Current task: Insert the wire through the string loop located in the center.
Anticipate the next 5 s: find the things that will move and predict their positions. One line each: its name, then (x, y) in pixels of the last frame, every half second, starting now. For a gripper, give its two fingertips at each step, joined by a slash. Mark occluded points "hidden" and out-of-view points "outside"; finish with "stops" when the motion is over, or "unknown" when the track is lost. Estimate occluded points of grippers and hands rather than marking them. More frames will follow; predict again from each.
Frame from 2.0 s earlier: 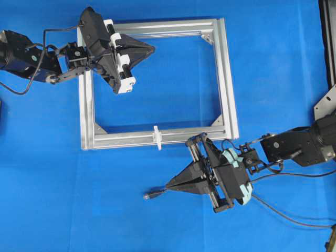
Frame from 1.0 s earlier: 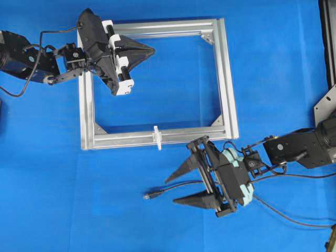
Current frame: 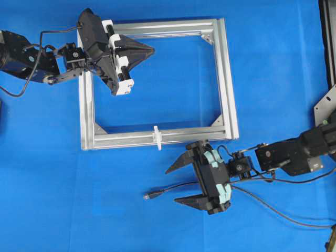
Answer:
black wire with USB plug: (240, 190) (240, 190) (240, 190) (240, 188) (240, 187) (239, 185) (239, 185) (240, 185) (246, 184) (251, 182) (256, 171)
robot's right gripper: (175, 205)/(166, 173) (174, 204)/(166, 176) (170, 191)/(170, 188) (170, 190)/(170, 189) (171, 191)/(171, 190) (171, 191)/(170, 190) (171, 192)/(170, 191) (171, 191)/(170, 190) (171, 191)/(170, 190) (182, 187)/(182, 186) (205, 179)/(205, 178)

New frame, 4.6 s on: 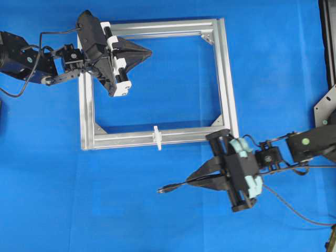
black wire with USB plug: (254, 181) (256, 169) (259, 156) (259, 146) (259, 146) (259, 146) (259, 146) (259, 146) (255, 147) (247, 150) (239, 153)
robot's right gripper: (188, 185)/(188, 184) (206, 179)/(205, 178) (199, 157)/(199, 156) (198, 134)/(198, 133) (198, 134)/(198, 133) (198, 134)/(198, 133) (198, 134)/(198, 133) (198, 135)/(198, 134) (195, 136)/(195, 135) (174, 140)/(174, 139) (161, 141)/(161, 140)

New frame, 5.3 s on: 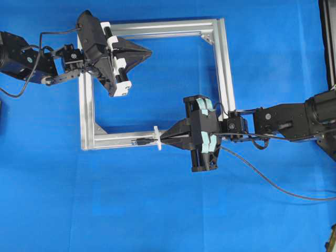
robot's left gripper: (149, 56)/(149, 58) (147, 77)/(147, 79) (139, 127)/(139, 129) (139, 127)/(139, 137) (140, 118)/(138, 154) (141, 124)/(140, 157) (143, 124)/(142, 157) (143, 124)/(142, 157) (143, 124)/(142, 157) (143, 124)/(142, 157) (144, 137)/(143, 144)

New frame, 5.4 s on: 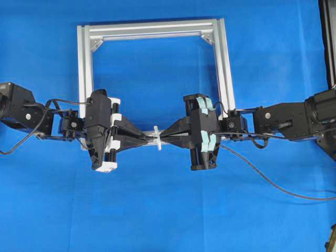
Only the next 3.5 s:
black wire with USB plug: (235, 153) (232, 154) (230, 154) (223, 158) (201, 168) (193, 168) (198, 169) (208, 169)
robot's left gripper: (143, 139)/(143, 144) (143, 139)/(143, 143) (143, 138)/(143, 143) (123, 135)/(122, 140) (76, 138)/(75, 143) (66, 138)/(65, 142) (69, 126)/(64, 148) (70, 118)/(64, 152)
robot's right gripper: (160, 140)/(160, 139) (162, 145)/(162, 136) (164, 159)/(162, 124) (164, 159)/(162, 124) (165, 160)/(164, 124) stops

